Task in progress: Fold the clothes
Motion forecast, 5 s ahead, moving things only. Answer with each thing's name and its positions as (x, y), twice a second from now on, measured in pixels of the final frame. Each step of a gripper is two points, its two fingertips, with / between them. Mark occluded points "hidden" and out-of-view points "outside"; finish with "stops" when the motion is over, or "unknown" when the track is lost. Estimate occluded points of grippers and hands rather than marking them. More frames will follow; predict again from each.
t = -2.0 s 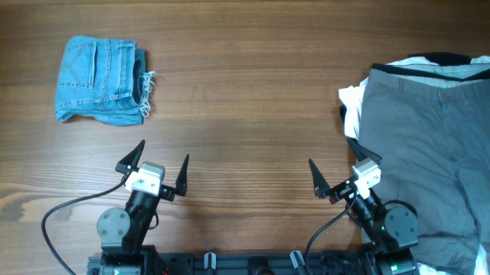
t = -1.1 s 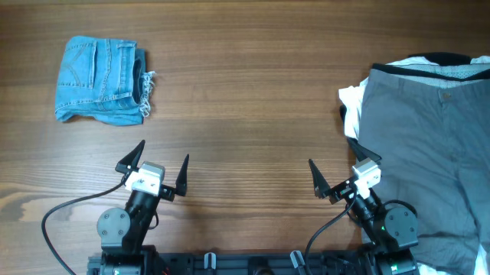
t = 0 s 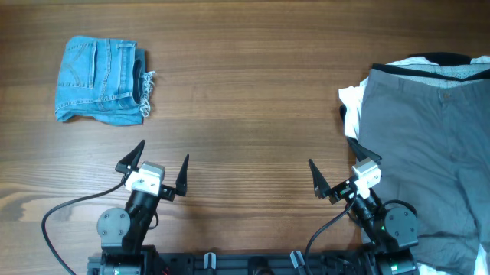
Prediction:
gray shorts: (435, 170) (435, 170) (435, 170) (435, 170) (435, 170) (435, 170) (435, 170) (435, 170) (436, 170) (410, 156) (357, 138)
robot's left gripper: (146, 141)/(186, 155) (146, 141)/(186, 155) (146, 141)/(186, 155) (146, 141)/(186, 155) (146, 141)/(186, 155) (155, 138)/(193, 156) (144, 108)/(184, 134) (185, 122)/(213, 120) (182, 121)/(219, 123) (174, 116)/(212, 117) (111, 99)/(161, 95)
robot's right gripper: (311, 160)/(347, 140) (311, 160)/(347, 140) (311, 160)/(347, 140) (311, 160)/(347, 140) (311, 160)/(347, 140) (313, 156)/(350, 137) (316, 89)/(350, 91) (363, 85)/(386, 96) (366, 101)/(372, 103) (397, 55)/(398, 55) (188, 153)/(208, 132)

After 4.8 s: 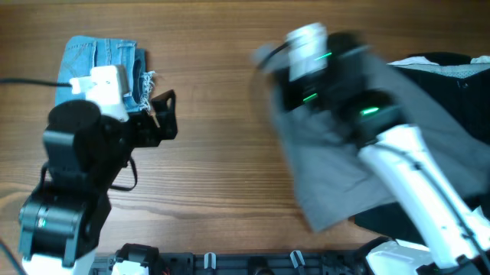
gray shorts: (369, 136) (338, 142) (314, 147) (314, 147) (284, 134) (253, 121) (242, 115) (251, 112) (253, 111) (230, 109) (201, 107)
folded blue denim shorts: (103, 80) (103, 80) (103, 80) (103, 80) (103, 80) (103, 80) (103, 80) (103, 80) (103, 80) (86, 81) (64, 82)
robot's left gripper: (125, 97)/(172, 94) (145, 92)/(189, 93) (256, 96)/(277, 106) (262, 101)/(262, 101) (149, 77)/(168, 72) (139, 98)/(159, 92) (139, 109)/(161, 102) (136, 110)/(165, 102) (183, 86)/(183, 86) (152, 88)/(152, 88) (128, 105)/(134, 102)
robot's right gripper: (260, 82)/(264, 80) (268, 81)/(300, 75) (313, 100)/(345, 103) (309, 102)/(341, 105) (310, 104)/(344, 110) (340, 77)/(341, 78) (336, 69)/(336, 69) (354, 27)/(381, 40) (341, 54)/(371, 68) (328, 64)/(358, 77) (300, 113)/(325, 116)

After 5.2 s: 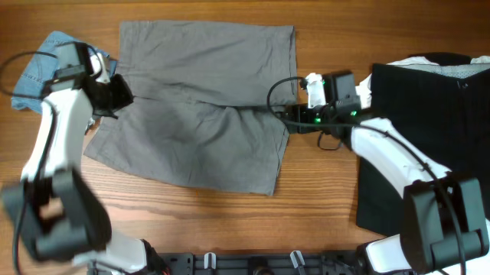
gray shorts: (200, 107) (200, 106) (215, 104) (250, 99) (251, 100) (255, 104) (260, 107) (271, 115) (272, 115) (259, 104) (254, 100)
robot's left gripper: (121, 101)/(131, 95) (112, 109)/(131, 100) (114, 118)/(133, 109) (135, 162)/(153, 153) (161, 175)/(167, 171) (165, 175)/(165, 175) (134, 165)/(134, 165) (133, 154)/(137, 151) (211, 143)/(211, 143) (176, 92)/(176, 92) (167, 134)/(173, 131)
robot's right gripper: (280, 116)/(307, 112) (279, 118)/(297, 113) (329, 96)/(331, 97) (328, 118)/(358, 128) (325, 151)/(350, 167) (331, 168)/(333, 170) (357, 129)/(358, 129) (382, 112)/(382, 112) (381, 114)/(381, 114) (360, 122)/(361, 122) (343, 125)/(343, 125)

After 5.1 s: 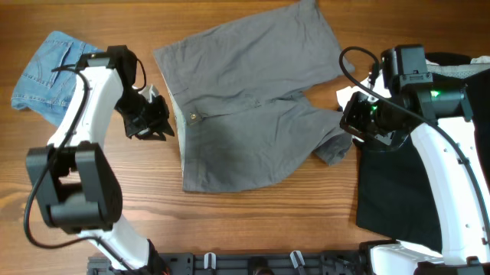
gray shorts: (253, 100) (253, 100) (251, 100) (247, 102) (241, 101) (235, 99) (230, 102) (230, 102) (231, 102) (236, 96) (241, 91)
robot's left gripper: (167, 138)/(173, 135) (180, 189)/(195, 178) (187, 185)/(188, 185) (141, 174)/(141, 174) (136, 178)/(137, 178) (135, 142)/(135, 142) (118, 135)/(139, 120) (132, 127)/(155, 118) (128, 130)/(152, 121) (130, 132)/(154, 123) (166, 112)/(167, 112)
robot's right gripper: (343, 125)/(343, 125) (343, 125)/(343, 125) (343, 124)/(343, 124) (357, 125)/(358, 125) (350, 66)/(350, 66) (306, 34)/(308, 34) (302, 63)/(330, 70) (277, 45)/(304, 47) (282, 44)/(282, 44) (284, 25)/(303, 35) (291, 79)/(318, 86)

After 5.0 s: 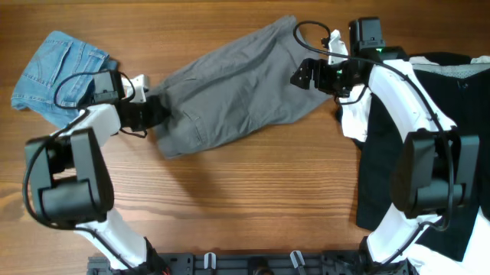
gray shorts: (241, 91) (238, 91) (240, 92) (243, 102) (245, 105) (249, 103) (249, 102) (248, 102) (249, 104) (249, 104) (239, 112)
robot's left gripper: (168, 112)/(169, 112) (138, 83)/(144, 79) (180, 125)/(188, 122) (117, 137)/(123, 132) (132, 105)/(146, 98) (143, 104)/(161, 99) (160, 110)/(165, 108) (166, 115)/(169, 114) (124, 109)/(149, 97) (145, 119)/(166, 111) (182, 125)/(182, 125)
robot's right gripper: (292, 81)/(319, 87) (310, 82)/(343, 84) (326, 90)/(327, 90) (331, 129)/(343, 134) (318, 73)/(346, 78) (309, 55)/(309, 55) (310, 74)/(323, 77) (317, 123)/(322, 125) (283, 86)/(291, 86) (268, 118)/(275, 121) (271, 121)/(276, 123)

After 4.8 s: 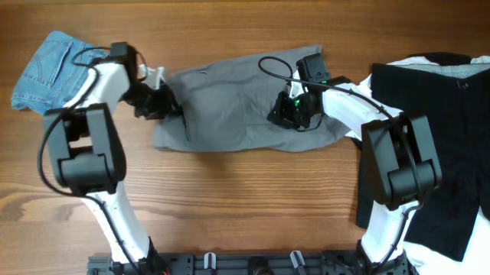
gray shorts: (253, 104) (219, 125) (225, 116) (230, 118) (230, 115) (232, 114) (227, 104) (228, 103) (230, 102) (237, 96) (181, 56)
robot's left gripper: (170, 115)/(181, 112) (142, 126)/(143, 126) (204, 89)/(205, 89) (233, 106)/(266, 103) (194, 113)/(194, 113) (207, 137)/(208, 137) (161, 78)/(187, 70) (166, 130)/(200, 119) (201, 157)/(221, 134) (227, 117)/(231, 112) (180, 86)/(180, 86)
robot's right gripper: (269, 118)/(275, 121) (286, 112)/(293, 114) (300, 109)/(309, 111) (295, 106)/(311, 108) (256, 141)/(257, 141) (257, 137)/(261, 138) (245, 110)/(252, 110) (246, 118)/(254, 119) (245, 118)/(255, 119) (249, 123)/(256, 124) (269, 102)/(278, 104)

